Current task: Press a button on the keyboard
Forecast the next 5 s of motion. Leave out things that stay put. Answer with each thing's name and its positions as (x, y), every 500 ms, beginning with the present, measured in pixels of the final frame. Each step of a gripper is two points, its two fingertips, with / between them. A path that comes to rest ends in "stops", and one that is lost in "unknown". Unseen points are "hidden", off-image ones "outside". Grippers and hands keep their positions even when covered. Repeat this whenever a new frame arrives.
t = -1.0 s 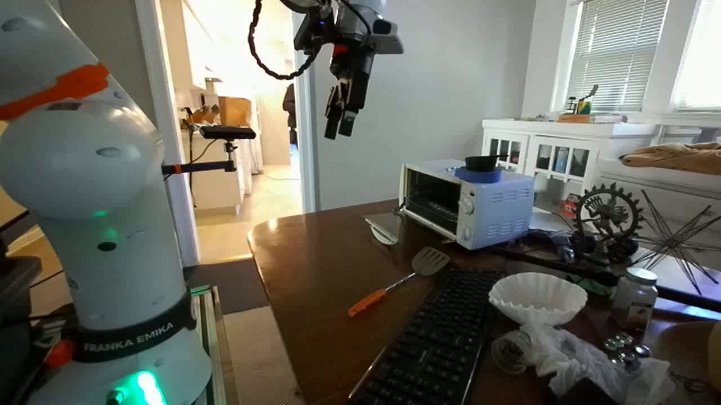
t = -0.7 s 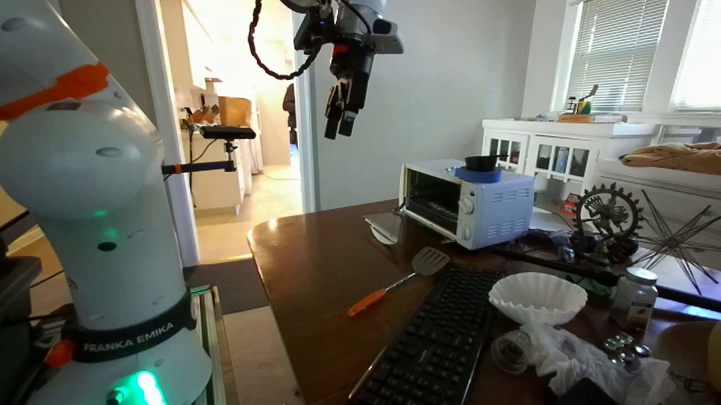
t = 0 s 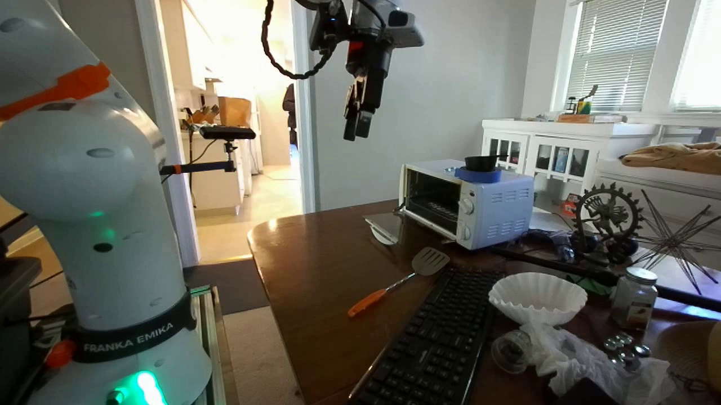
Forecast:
gripper: (363, 137)/(351, 141) (408, 172)/(407, 169) (445, 224)/(448, 220) (458, 271)/(458, 271) (455, 278)/(455, 278) (454, 285)/(454, 284) (468, 304)/(468, 304) (474, 328)/(474, 327) (473, 330)/(473, 330) (476, 334)/(476, 334) (474, 339)/(474, 339)

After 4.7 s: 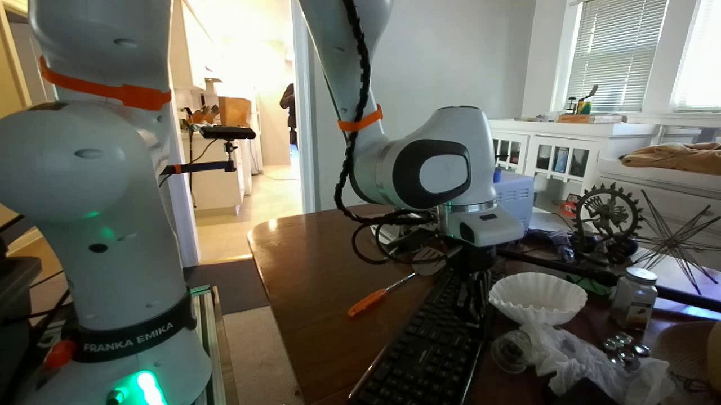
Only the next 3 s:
gripper: (476, 336)/(476, 335) (474, 339)/(474, 339) (474, 340)/(474, 340) (475, 339)/(475, 339) (467, 307)/(467, 307) (439, 259)/(443, 249) (432, 235)/(416, 218)

